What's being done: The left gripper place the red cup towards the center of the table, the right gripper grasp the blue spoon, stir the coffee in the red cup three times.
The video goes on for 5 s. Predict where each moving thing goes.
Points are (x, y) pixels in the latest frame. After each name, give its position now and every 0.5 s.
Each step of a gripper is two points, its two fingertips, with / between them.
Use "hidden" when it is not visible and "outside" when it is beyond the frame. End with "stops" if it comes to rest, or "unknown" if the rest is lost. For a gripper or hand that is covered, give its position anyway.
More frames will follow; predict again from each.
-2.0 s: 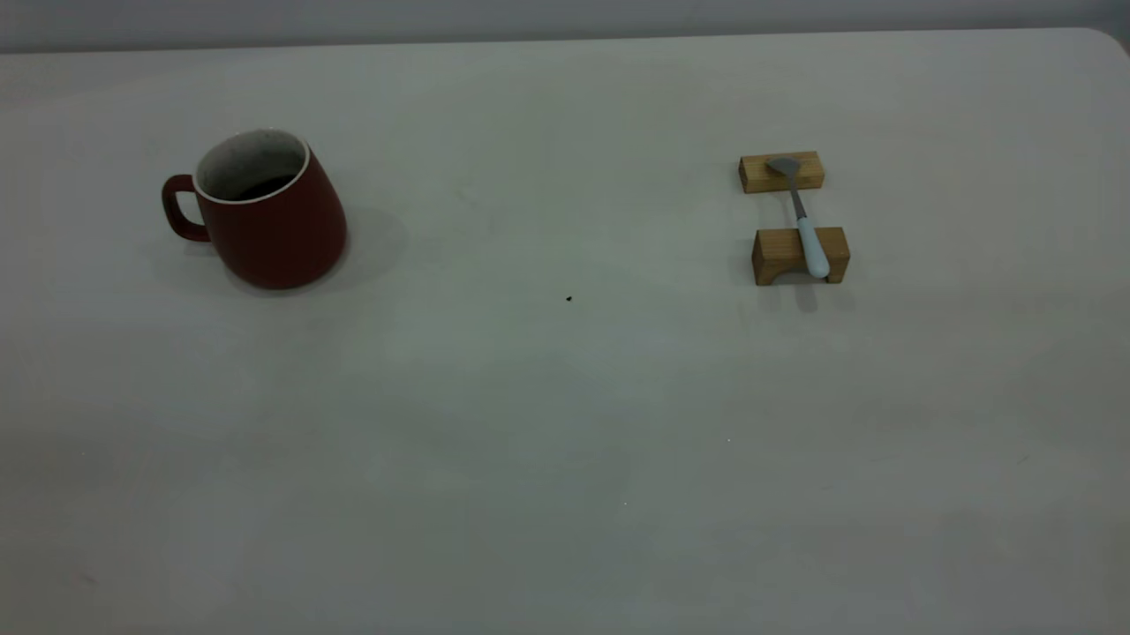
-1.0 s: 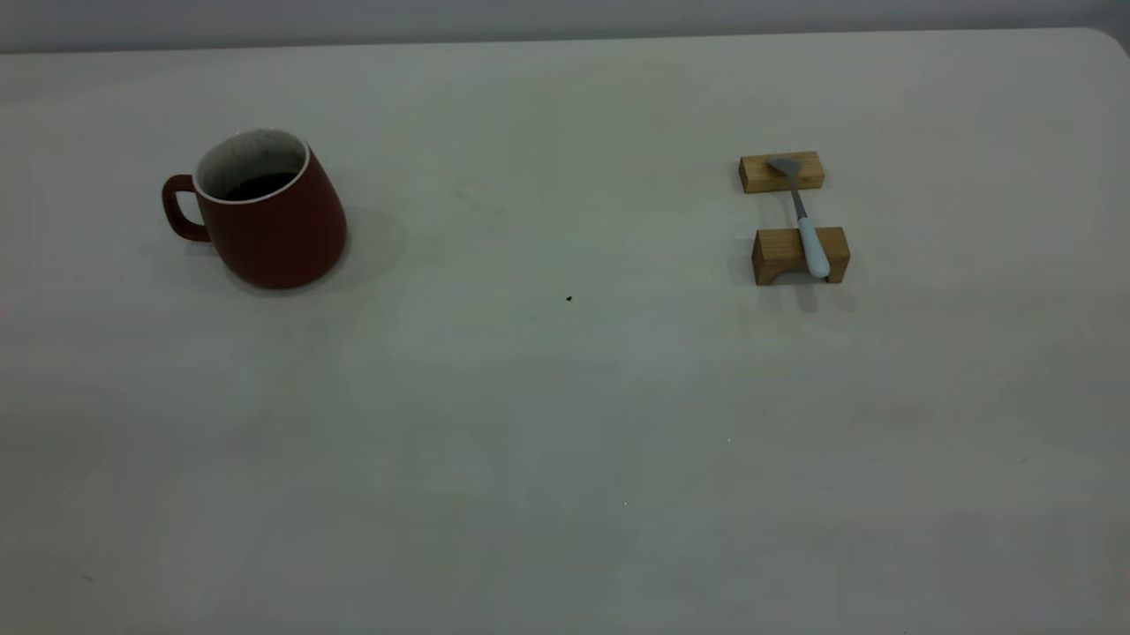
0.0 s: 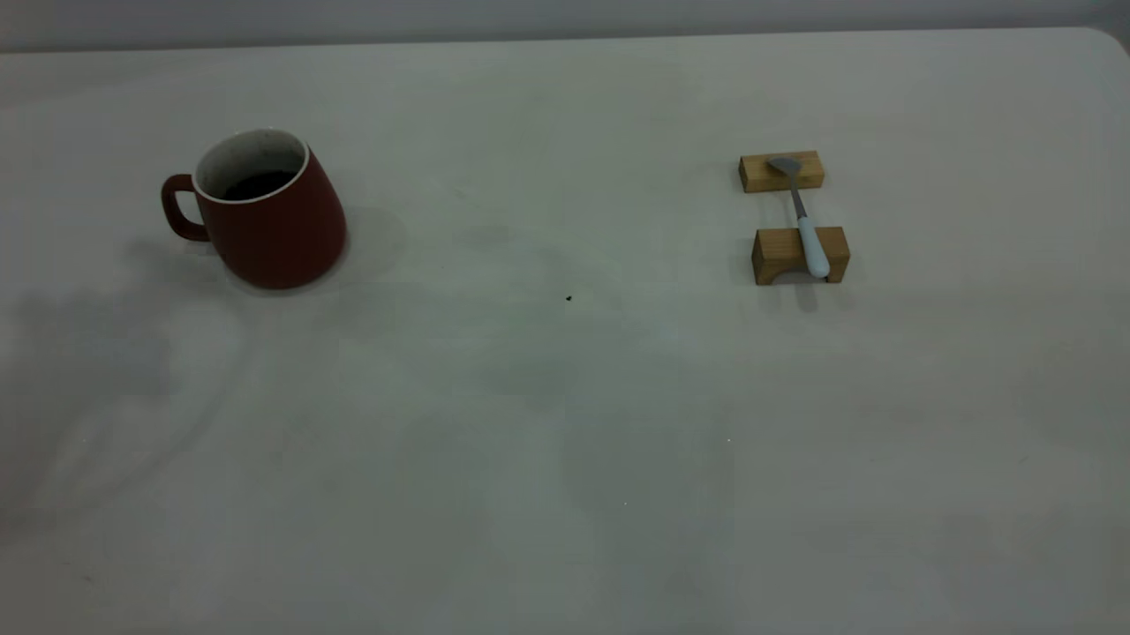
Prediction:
red cup: (263, 208) (263, 208) (263, 208) (263, 208) (284, 208) (357, 219) (448, 235) (482, 242) stops
robot's left gripper: outside (46, 68)/(53, 126) (144, 132)/(133, 184) (201, 160)/(182, 212) (202, 185)/(194, 205) (287, 190)/(278, 208) (398, 200)/(388, 219) (419, 199)/(407, 223) (402, 128)/(382, 191) outside outside

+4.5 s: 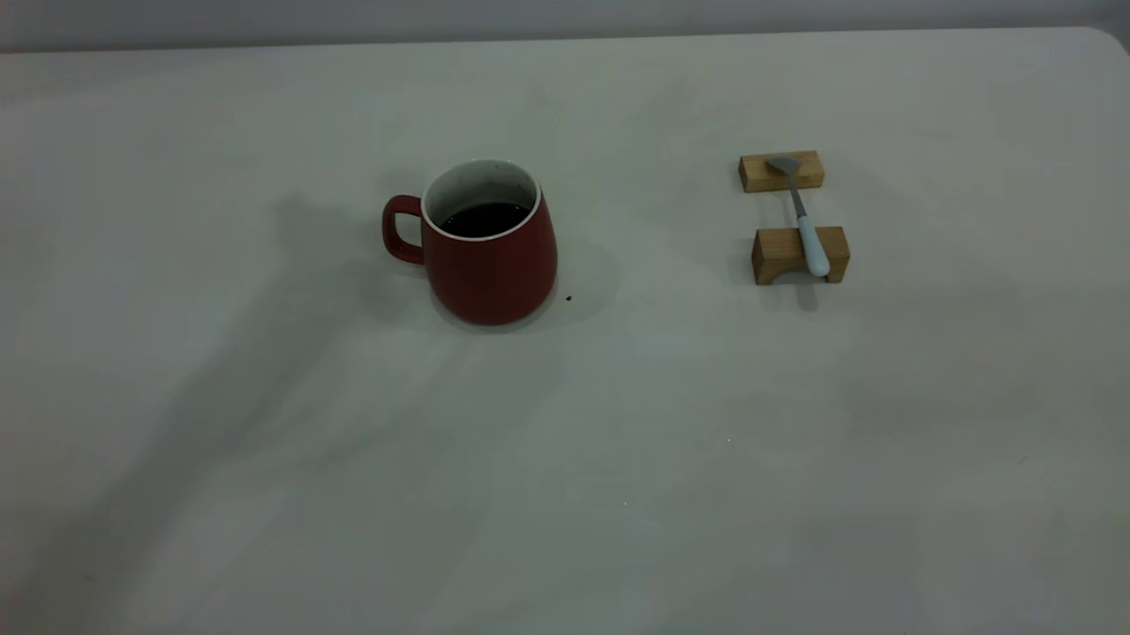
robot's right gripper: outside outside outside outside outside outside outside outside (1058, 106)/outside (833, 234)/(911, 217) (789, 263)/(860, 247)

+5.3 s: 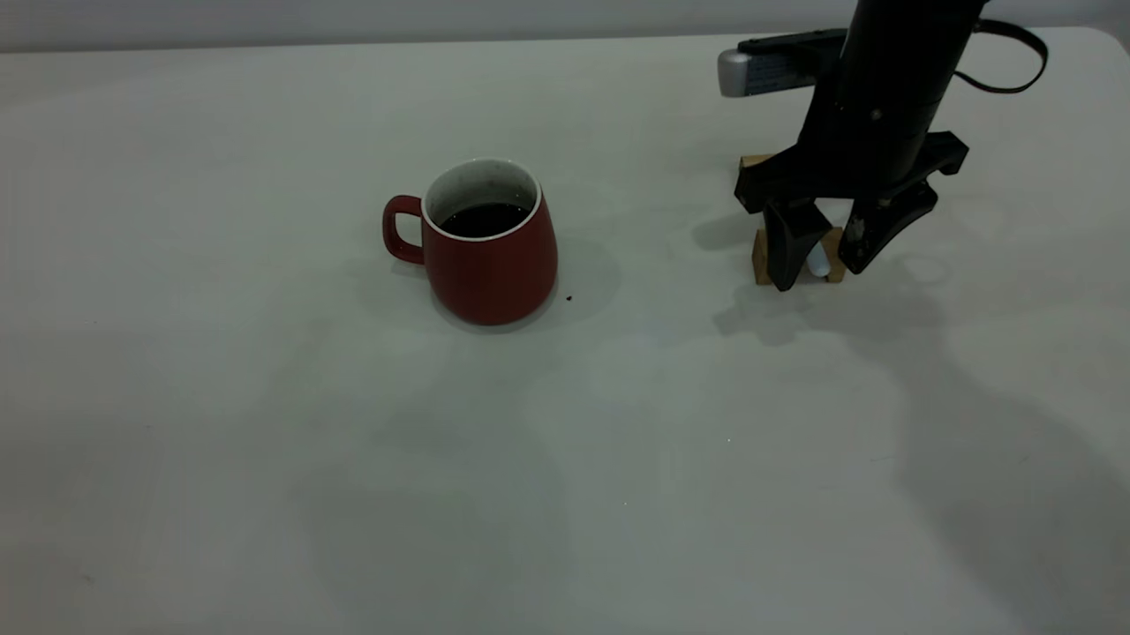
blue-handled spoon: (803, 219) (803, 219) (803, 219) hidden hidden hidden (473, 175) (482, 182) (494, 187) (480, 189) (456, 198)
robot's right gripper: (780, 277)/(849, 260) (796, 281)/(860, 262) (813, 291)/(855, 277) (813, 132)/(830, 130) outside outside (398, 60)/(393, 72) (423, 90)/(421, 105) (420, 115)/(417, 128) (418, 102)/(416, 117) (385, 118)/(383, 133)

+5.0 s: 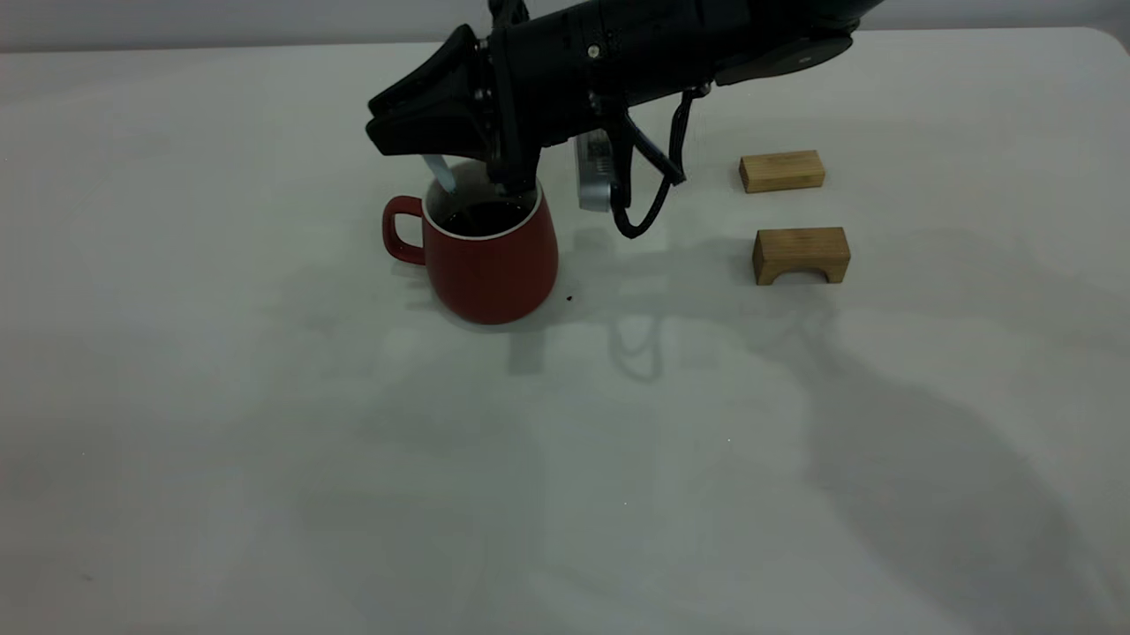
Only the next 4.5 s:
blue-handled spoon: (456, 198) (473, 192) (472, 193) (472, 194) (459, 215) (456, 224) stops
robot's right gripper: (385, 118)/(383, 133) (406, 115)/(404, 127) (394, 113)/(394, 129) (401, 106)/(400, 123) (398, 89)/(413, 153) outside outside outside outside outside

